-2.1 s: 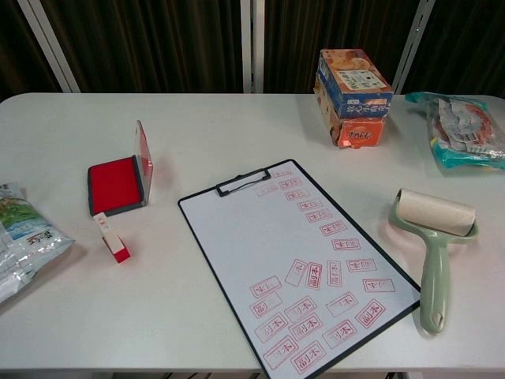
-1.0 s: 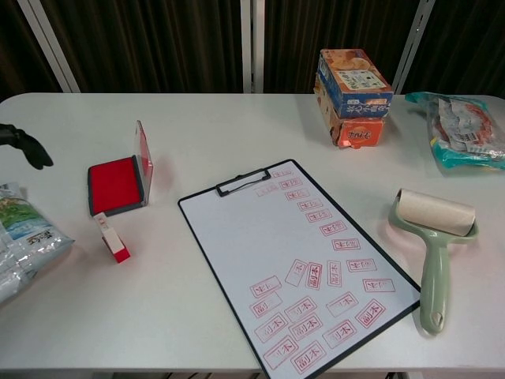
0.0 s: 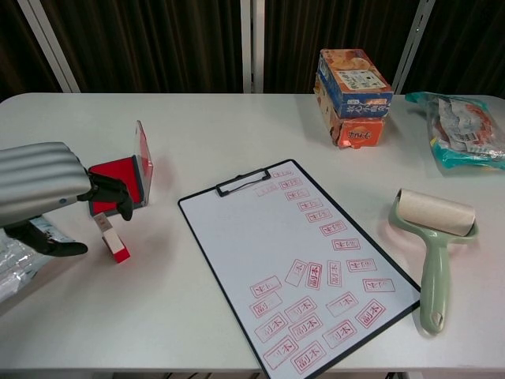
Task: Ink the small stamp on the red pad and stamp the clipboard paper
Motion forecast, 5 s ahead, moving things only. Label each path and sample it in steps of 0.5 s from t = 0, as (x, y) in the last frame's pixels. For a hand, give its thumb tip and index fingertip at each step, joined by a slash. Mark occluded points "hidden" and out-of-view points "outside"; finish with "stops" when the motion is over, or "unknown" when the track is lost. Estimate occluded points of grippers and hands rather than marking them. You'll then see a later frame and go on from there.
small white stamp with red base: (112, 238) (112, 238) (111, 239) (110, 232) (105, 210) (85, 159) (108, 154) (113, 161) (109, 167) (110, 168) (104, 157)
silver and black robot hand: (86, 249)/(128, 218) (99, 241)/(123, 225) (102, 241)/(116, 230) (104, 233)/(112, 223) (99, 209)/(104, 199) (81, 156)/(85, 148) (107, 151)/(109, 143) (114, 157)/(115, 149) (110, 163)/(112, 156) (113, 167)/(114, 159) (106, 154)/(107, 146)

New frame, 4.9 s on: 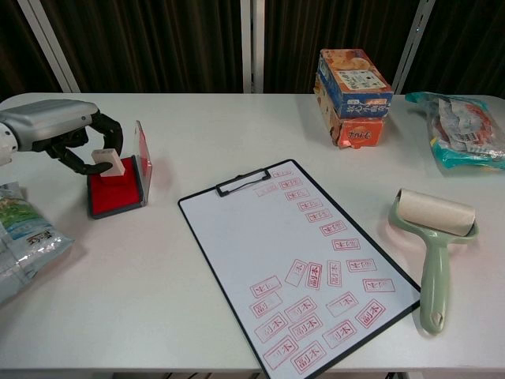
small white stamp with red base: (109, 167) (85, 116) (150, 116) (231, 158) (251, 170) (250, 175) (246, 176) (232, 181) (232, 184) stops
silver and black robot hand: (111, 165)/(113, 156) (84, 112)/(86, 103) (148, 110)/(155, 99) (232, 155)/(237, 144) (254, 168)/(259, 158) (254, 172)/(257, 160) (251, 172)/(251, 161) (238, 178)/(238, 166) (238, 182)/(237, 170) (239, 186)/(238, 172) (238, 189)/(238, 173)

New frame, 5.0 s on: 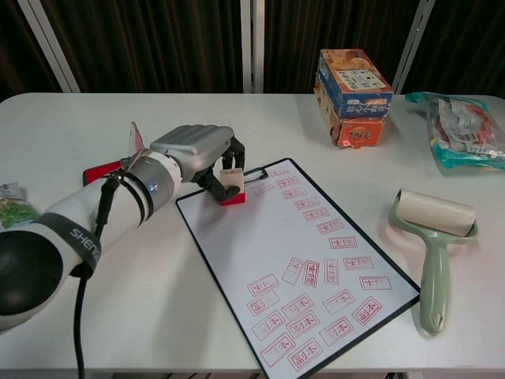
small white stamp with red base: (232, 187) (229, 180) (223, 144) (122, 192) (88, 228) (92, 240) (95, 238) (97, 243) stops
silver and black robot hand: (238, 189)/(238, 173) (235, 183)/(235, 166) (229, 145)/(229, 130) (125, 195)/(130, 178) (90, 232)/(95, 215) (94, 245)/(98, 227) (97, 242)/(101, 226) (99, 248)/(103, 231) (99, 247)/(103, 231) (98, 247)/(114, 225) (95, 242)/(119, 207)

